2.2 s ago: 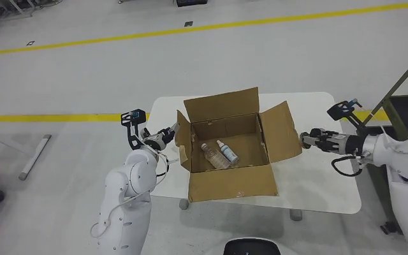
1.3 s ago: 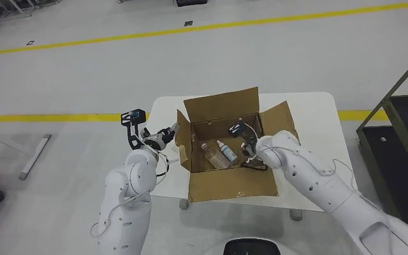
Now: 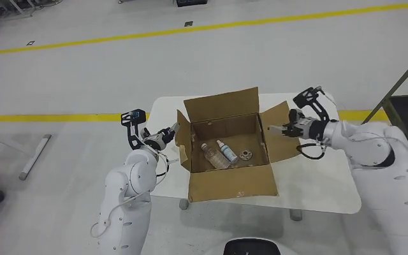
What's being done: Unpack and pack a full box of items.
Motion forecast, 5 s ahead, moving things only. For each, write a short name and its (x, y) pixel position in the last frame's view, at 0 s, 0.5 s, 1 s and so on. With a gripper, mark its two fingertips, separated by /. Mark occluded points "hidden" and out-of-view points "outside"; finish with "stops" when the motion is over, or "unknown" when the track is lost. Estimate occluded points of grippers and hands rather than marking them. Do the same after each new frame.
cardboard box: (230, 145) (230, 145) (235, 145) (251, 145) (255, 146) stops
round metal flange: (245, 155) (245, 155) (249, 155) (265, 156) (269, 157) (269, 157) (269, 157) hidden hidden hidden hidden
clear plastic bottle: (215, 157) (215, 157) (219, 158) (236, 157) stops
white bottle with blue label: (228, 152) (228, 152) (232, 152) (248, 152) (252, 152) stops
robot's left gripper: (147, 134)/(181, 124) (147, 134)/(181, 124) (147, 134)/(181, 124) (147, 134)/(181, 124) (147, 134)/(181, 124) (147, 134)/(181, 124) (147, 134)/(181, 124) (147, 134)/(181, 124) (154, 137)/(185, 131) (186, 139)/(186, 139) (195, 134)/(196, 134)
robot's right gripper: (267, 130)/(291, 115) (301, 134)/(307, 133) (289, 137)/(289, 137) (312, 136)/(312, 136) (329, 139)/(339, 137) (332, 143)/(348, 132) (340, 128)/(357, 120) (333, 121)/(350, 121) (301, 123)/(301, 123) (276, 141)/(276, 141) (317, 104)/(317, 104)

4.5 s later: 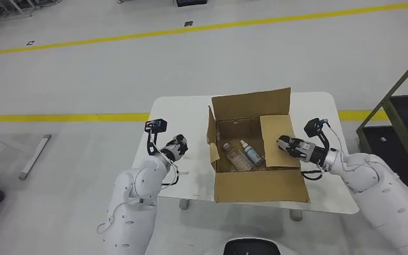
robot's left gripper: (186, 139)/(186, 139) (195, 134)/(196, 134) (221, 137)/(221, 137) (233, 147)/(233, 147) (229, 149)/(230, 149) (212, 142)/(233, 150) (190, 137)/(221, 147) (179, 153)/(210, 168) (187, 178)/(213, 203) (195, 168)/(221, 194) (191, 150)/(221, 168)
robot's right gripper: (276, 141)/(276, 141) (317, 104)/(317, 104) (307, 92)/(307, 92) (291, 85)/(292, 85) (280, 95)/(280, 95) (277, 107)/(277, 107) (267, 120)/(267, 120) (265, 121)/(265, 121) (263, 122)/(263, 122) (264, 124)/(264, 124) (270, 113)/(270, 112)

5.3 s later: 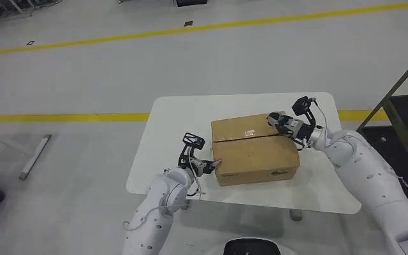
robot's left gripper: (191, 150)/(222, 163) (188, 150)/(218, 162) (188, 147)/(219, 160) (172, 155)/(202, 169) (173, 158)/(203, 173) (183, 151)/(208, 171) (190, 136)/(214, 155) (190, 125)/(217, 143) (185, 114)/(216, 130) (205, 102)/(235, 123) (244, 107)/(269, 136)
robot's right gripper: (266, 118)/(266, 118) (273, 111)/(273, 111) (255, 134)/(255, 134) (252, 134)/(252, 134) (254, 135)/(255, 135) (257, 136)/(257, 136) (255, 136)/(255, 136) (254, 134)/(255, 134) (253, 133)/(253, 133) (276, 114)/(276, 114) (325, 110)/(325, 110)

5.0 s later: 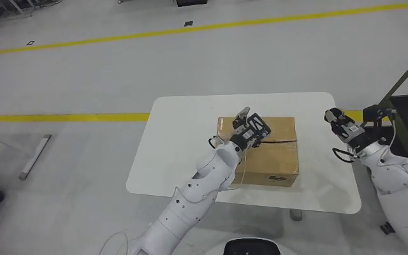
cardboard box: (256, 151) (256, 151) (256, 151) (256, 151) (256, 151) (256, 151) (249, 151) stops
clear tape strip: (236, 135) (250, 140) (251, 143) (252, 144) (252, 144) (252, 143) (244, 142) (241, 143) stops
robot's left gripper: (244, 107)/(269, 136) (278, 115)/(298, 150) (253, 98)/(281, 129) (184, 116)/(218, 135) (176, 119)/(211, 137) stops
robot's right gripper: (325, 110)/(325, 110) (351, 122)/(352, 122) (326, 126)/(335, 121) (321, 126)/(328, 120) (294, 130)/(292, 136) (282, 141)/(291, 147) (269, 145)/(284, 150) (266, 147)/(282, 148) (258, 152)/(273, 154) (255, 152)/(260, 152) (261, 143)/(261, 143)

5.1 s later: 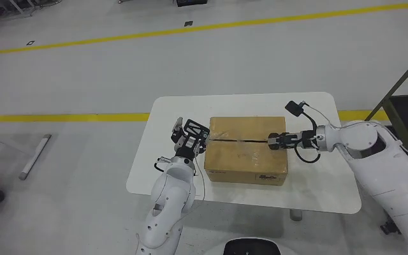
robot's left gripper: (176, 119)/(211, 137) (174, 119)/(209, 137) (174, 119)/(209, 137) (174, 119)/(209, 137) (174, 119)/(209, 137) (174, 119)/(209, 137) (174, 119)/(209, 137) (174, 119)/(209, 137) (174, 119)/(209, 137) (172, 122)/(207, 139) (170, 127)/(205, 144)
robot's right gripper: (266, 142)/(266, 142) (268, 142)/(270, 143) (250, 137)/(250, 137) (241, 145)/(244, 145) (239, 133)/(244, 132) (236, 151)/(240, 149) (245, 154)/(253, 152) (263, 139)/(266, 142) (266, 136)/(267, 142) (268, 152)/(276, 169) (257, 160)/(270, 179)

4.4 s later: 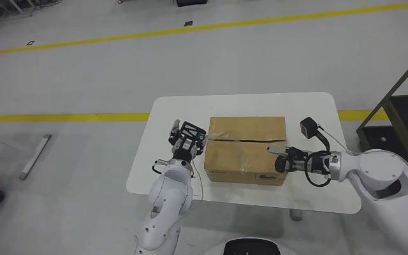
clear tape strip: (233, 145) (233, 145) (233, 145) (233, 145) (232, 144) (234, 144) (241, 143) (243, 143) stops
robot's left gripper: (173, 121)/(208, 138) (170, 127)/(205, 144) (170, 127)/(205, 144) (170, 127)/(205, 144) (170, 127)/(205, 144) (170, 127)/(205, 144) (173, 127)/(208, 144) (181, 125)/(213, 142) (205, 129)/(206, 130) (225, 129)/(226, 129) (234, 135)/(234, 135)
robot's right gripper: (268, 148)/(276, 165) (260, 158)/(271, 177) (238, 161)/(261, 178) (236, 166)/(250, 175) (244, 168)/(244, 168) (250, 159)/(250, 159) (270, 153)/(270, 153) (273, 150)/(274, 150) (275, 149)/(275, 149) (280, 147)/(281, 147) (281, 146)/(281, 146)

